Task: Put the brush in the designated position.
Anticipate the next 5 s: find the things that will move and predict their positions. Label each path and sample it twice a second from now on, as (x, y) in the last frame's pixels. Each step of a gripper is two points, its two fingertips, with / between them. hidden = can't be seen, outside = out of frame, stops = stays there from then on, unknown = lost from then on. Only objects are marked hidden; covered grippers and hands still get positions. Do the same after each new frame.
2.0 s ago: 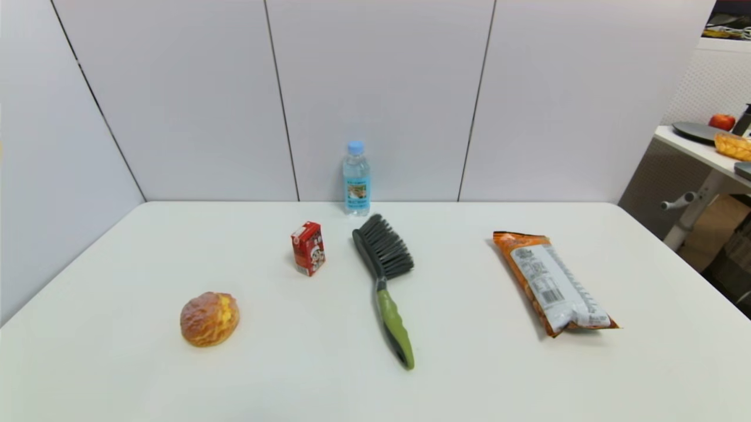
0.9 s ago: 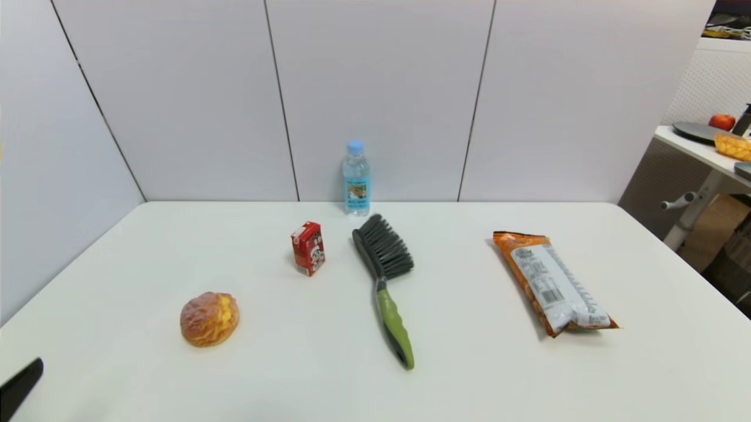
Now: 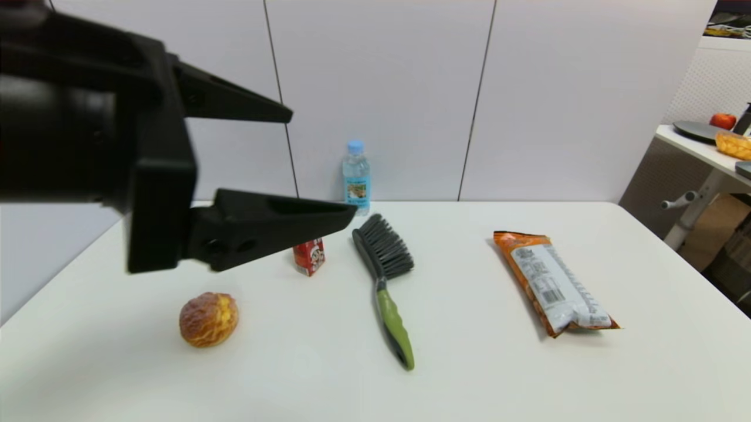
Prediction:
robot's left gripper: (290, 113)/(354, 204) (421, 118)/(494, 174) (412, 151)/(477, 208) (407, 156)/(474, 203) (370, 160)/(436, 188) (335, 228)/(398, 217) (324, 279)/(384, 268) (345, 267)/(402, 265) (352, 278)/(406, 281) (353, 281)/(404, 285) (373, 283)/(383, 283)

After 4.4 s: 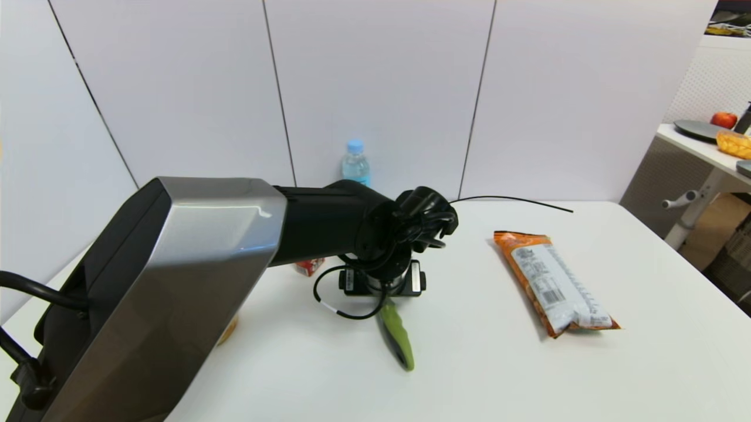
green-handled brush with dark bristles: (386, 280) (386, 280) (381, 270) (294, 222) (178, 161) (118, 176) (95, 230) (104, 274) (124, 270) (136, 281) (142, 294)
robot's left gripper: (352, 280)/(405, 284) (366, 282)/(390, 284) (371, 279)/(380, 280) (328, 235)/(339, 237) (184, 151)/(198, 153) (59, 151)/(72, 156) (88, 240)/(96, 246) (95, 284)/(104, 289) (117, 272)/(125, 276) (133, 282)/(141, 286) (139, 295)/(146, 298)

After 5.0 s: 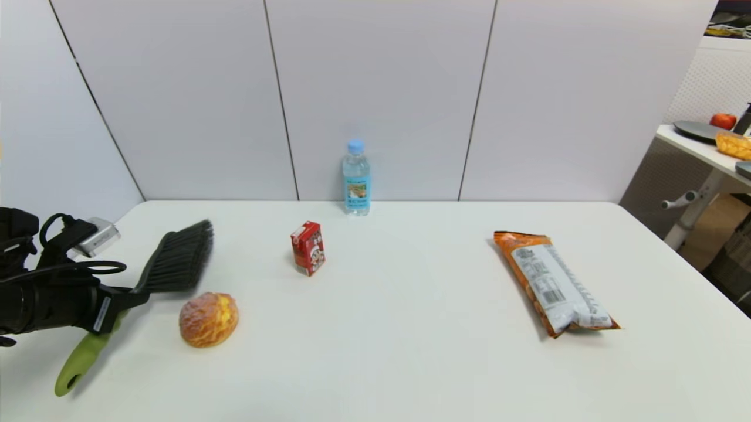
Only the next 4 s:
green-handled brush with dark bristles: (142, 294) (147, 299) (152, 303) stops
robot's left gripper: (139, 295)/(146, 298) (143, 301)/(150, 304) (139, 295)/(159, 304) (119, 237)/(157, 255) outside/(59, 203) outside/(9, 397) outside outside outside

